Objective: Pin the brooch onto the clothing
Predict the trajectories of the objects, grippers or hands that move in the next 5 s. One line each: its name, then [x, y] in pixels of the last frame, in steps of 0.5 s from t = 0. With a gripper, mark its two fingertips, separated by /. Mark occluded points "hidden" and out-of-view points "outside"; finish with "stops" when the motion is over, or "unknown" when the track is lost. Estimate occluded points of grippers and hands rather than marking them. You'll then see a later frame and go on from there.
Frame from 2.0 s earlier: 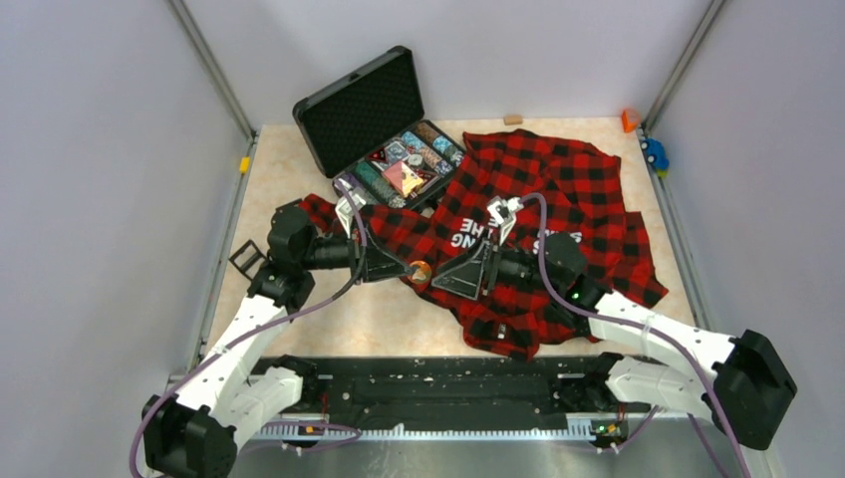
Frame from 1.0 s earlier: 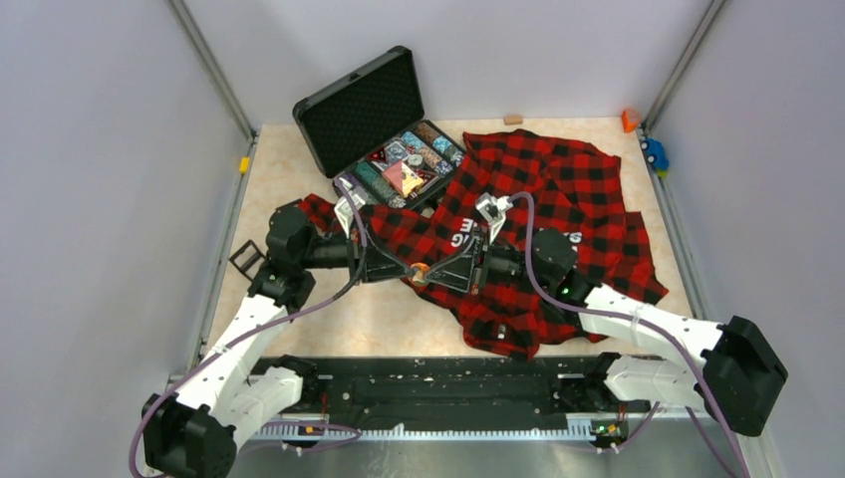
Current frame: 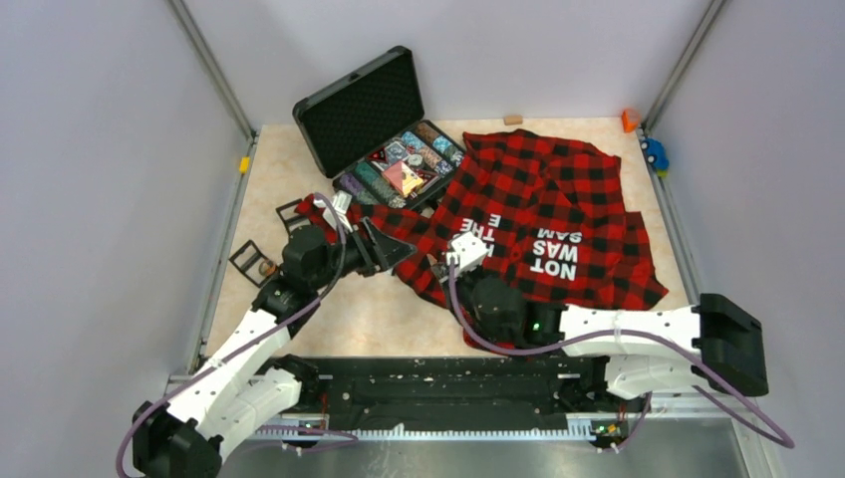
round brooch with white back: [433, 261] [427, 263] hidden hidden hidden [421, 281] [420, 284] [419, 285] [417, 286] [407, 274] [414, 284]
robot's left gripper: [402, 251]/[415, 247] [418, 254]/[426, 250] [425, 252]/[427, 251] [430, 251]/[430, 251] [419, 259]/[427, 253] [426, 269]/[430, 266] [425, 268]/[426, 268] [425, 273]/[427, 271] [424, 270]/[424, 270] [412, 257]/[412, 257] [426, 267]/[426, 267]
robot's right gripper: [434, 265]/[434, 265] [427, 264]/[427, 264] [426, 268]/[427, 268] [425, 273]/[425, 273] [429, 276]/[430, 276] [423, 284]/[423, 283] [420, 286]/[420, 286] [418, 287]/[418, 287] [411, 294]/[418, 285] [419, 296]/[442, 273] [438, 274]/[447, 265]

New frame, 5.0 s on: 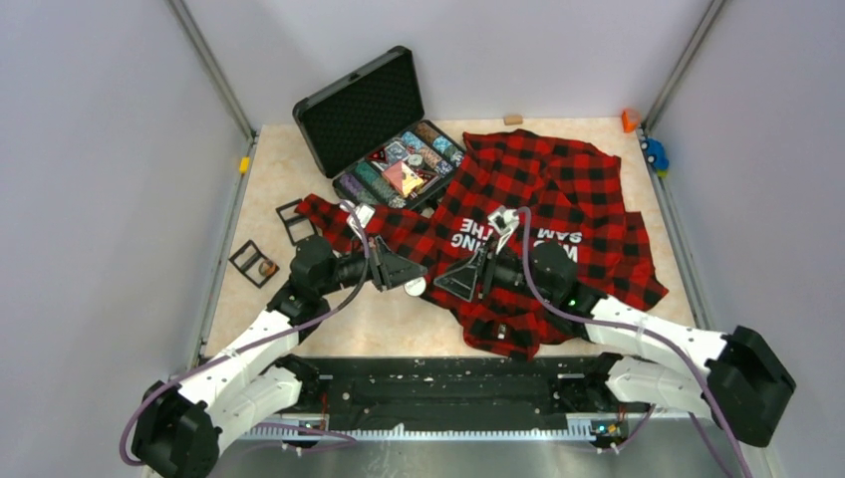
round brooch with white back: [415, 285] [417, 290] [416, 292] [425, 276] [434, 258] [432, 252] [432, 250] [436, 252] [450, 267] [445, 278] [443, 281]
robot's left gripper: [426, 268]/[426, 268] [431, 274]/[431, 274] [431, 277]/[431, 277] [421, 261]/[430, 272] [418, 250]/[424, 260] [428, 257]/[429, 260] [431, 254]/[432, 255] [434, 250]/[434, 250] [445, 273]/[445, 273] [440, 285]/[440, 285] [439, 285]/[439, 285]
robot's right gripper: [435, 279]/[443, 270] [427, 296]/[428, 290] [423, 293]/[424, 291] [428, 282]/[428, 282] [442, 262]/[442, 262] [437, 258]/[437, 258] [437, 257]/[437, 257] [435, 263]/[446, 246] [448, 276]/[458, 253] [444, 295]/[449, 280] [444, 290]/[447, 283]

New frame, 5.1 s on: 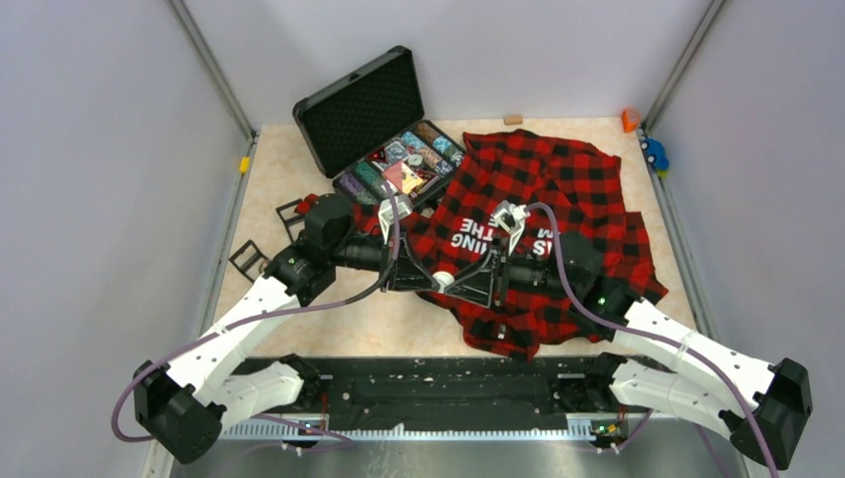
round brooch with white back: [442, 281] [441, 280] [439, 278] [438, 275] [438, 270] [433, 257] [422, 245] [419, 244] [421, 246] [425, 256] [437, 270]
robot's left gripper: [439, 285]/[439, 285] [439, 285]/[439, 285] [439, 284]/[439, 284] [436, 282]/[436, 282] [440, 279]/[440, 279] [432, 262]/[432, 262] [416, 247]/[416, 247] [419, 251]/[419, 251] [420, 252]/[420, 252] [418, 252]/[418, 252] [439, 277]/[439, 277]
robot's right gripper: [444, 288]/[447, 282] [443, 283]/[444, 282] [441, 281]/[442, 281] [437, 280]/[438, 280] [453, 268]/[460, 264] [469, 260]/[485, 252] [461, 282]/[476, 278] [462, 286]/[475, 283] [465, 287]/[472, 286] stops

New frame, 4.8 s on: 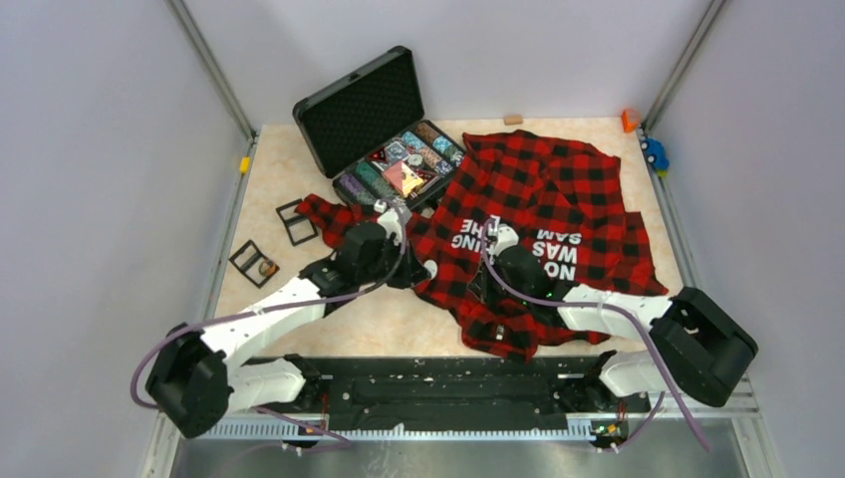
round brooch with white back: [429, 269] [453, 271] [452, 277] [454, 279] [457, 280] [459, 280] [459, 282] [456, 278] [451, 274] [454, 285] [458, 292]
robot's left gripper: [429, 274]/[429, 274] [452, 276]/[452, 276] [452, 283]/[452, 283] [453, 283]/[453, 283] [456, 285]/[456, 285] [460, 286]/[460, 286] [458, 287]/[458, 287] [455, 283]/[455, 283] [449, 279]/[449, 279] [452, 289]/[452, 289] [456, 298]/[456, 298]
robot's right gripper: [468, 285]/[468, 285] [470, 284]/[470, 284] [469, 283]/[469, 283] [464, 287]/[464, 287] [461, 289]/[461, 289] [461, 298]/[461, 298] [462, 297]/[462, 297] [463, 293]/[463, 293] [468, 285]/[483, 280] [471, 295]/[488, 287] [466, 299]/[481, 290]

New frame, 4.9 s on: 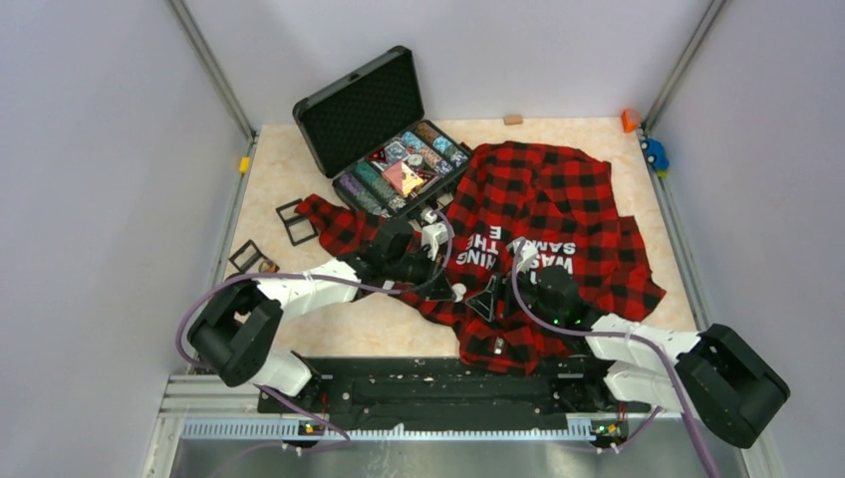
robot's left gripper: [455, 297]/[455, 297] [457, 299]/[457, 299] [457, 300]/[457, 300] [454, 308]/[454, 308] [451, 312]/[451, 312] [450, 309]/[450, 309] [452, 306]/[452, 306] [433, 281]/[449, 295] [389, 262]/[414, 268] [315, 257]/[341, 243] [265, 269]/[288, 251]
robot's right gripper: [467, 299]/[482, 290] [463, 301]/[478, 292] [460, 299]/[470, 292] [457, 307]/[462, 302] [452, 311]/[455, 308] [452, 306]/[455, 305] [457, 298]/[467, 293] [486, 280]/[505, 272] [506, 275]/[531, 270] [506, 267]/[532, 262] [496, 266]/[520, 258]

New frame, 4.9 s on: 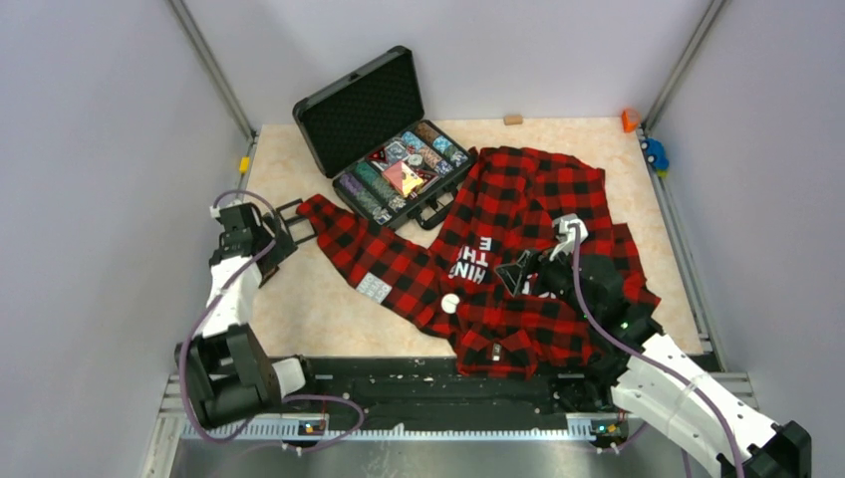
round brooch with white back: hidden [267, 268] [267, 268] [267, 268] hidden hidden hidden hidden hidden [420, 271] [440, 290]
robot's left gripper: [267, 267]/[290, 249] [252, 266]/[274, 253] [255, 268]/[274, 258] [259, 268]/[273, 261] [262, 264]/[270, 260] [261, 264]/[267, 260] [260, 262]/[263, 260] [264, 256]/[264, 256] [310, 236]/[310, 236] [425, 282]/[425, 282] [438, 302]/[438, 302]
robot's right gripper: [496, 266]/[521, 258] [492, 265]/[515, 255] [492, 267]/[515, 257] [492, 267]/[515, 257] [492, 267]/[514, 258] [491, 268]/[513, 258] [491, 269]/[512, 259] [490, 269]/[512, 259] [488, 272]/[509, 262] [472, 289]/[485, 280] [451, 293]/[456, 284]

